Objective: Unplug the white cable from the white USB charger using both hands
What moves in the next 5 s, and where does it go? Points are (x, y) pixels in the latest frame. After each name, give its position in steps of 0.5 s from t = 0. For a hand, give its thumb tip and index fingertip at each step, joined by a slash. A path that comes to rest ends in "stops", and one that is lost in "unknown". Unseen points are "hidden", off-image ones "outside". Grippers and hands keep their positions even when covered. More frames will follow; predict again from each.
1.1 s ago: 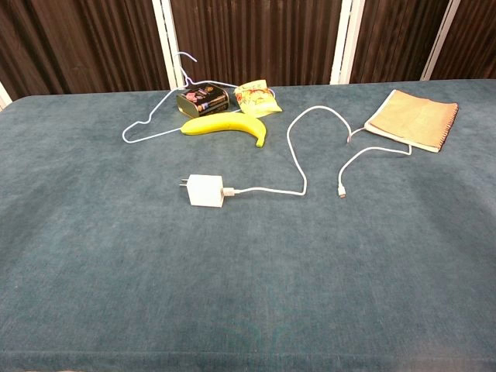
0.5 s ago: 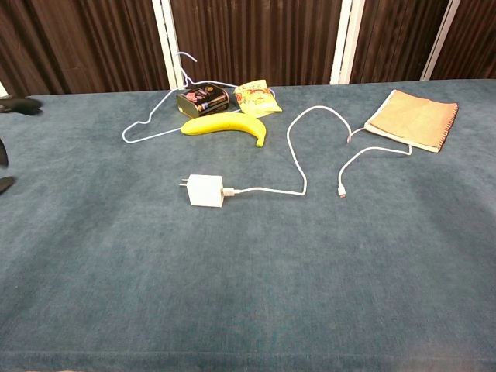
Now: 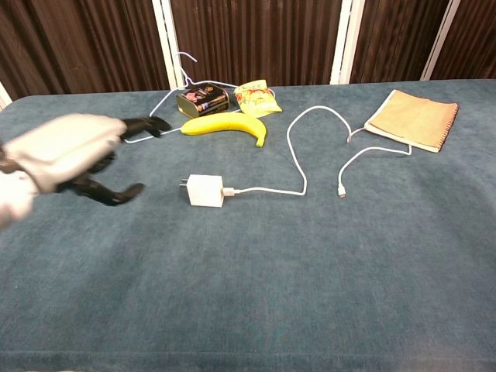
white USB charger: (205, 191) (205, 191) (205, 191) (208, 189) (213, 187) (203, 180) (186, 157) (181, 139) (187, 139) (187, 134) (184, 132)
white USB cable: (327, 152) (327, 152) (327, 152) (328, 151) (329, 151) (327, 153) (319, 147) (317, 139) stops
left robot hand: (143, 186)/(170, 128) (187, 199)/(209, 154) (201, 202)/(219, 169) (207, 202)/(219, 171) (214, 198)/(221, 169) (205, 192)/(211, 160) (189, 170)/(193, 136) (185, 151)/(186, 115) (191, 150)/(191, 112) (191, 146)/(190, 107) (188, 144)/(188, 106)
right robot hand: outside outside outside outside outside outside (300, 144)/(296, 115) (248, 139)/(248, 116) (229, 131)/(230, 112) (213, 128)/(216, 112) (217, 123)/(220, 112)

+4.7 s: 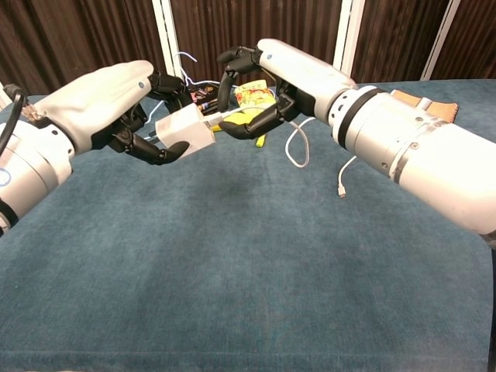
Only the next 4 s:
white USB charger: (184, 132) (184, 132) (183, 129) (181, 127) (164, 136) (136, 173) (146, 184) stops
white USB cable: (318, 136) (318, 137) (317, 138) (320, 138) (336, 145) (360, 159) (358, 160) (360, 172) (361, 174)
left robot hand: (189, 144)/(188, 105) (188, 144)/(188, 107) (187, 142)/(186, 105) (184, 139)/(184, 103) (166, 148)/(168, 114) (136, 183)/(143, 156) (133, 189)/(155, 142) (43, 164)/(76, 95) outside
right robot hand: (219, 124)/(222, 111) (216, 122)/(219, 113) (213, 120)/(217, 113) (221, 115)/(224, 109) (268, 118)/(270, 111) (340, 156)/(342, 149) (358, 181)/(344, 131) outside outside

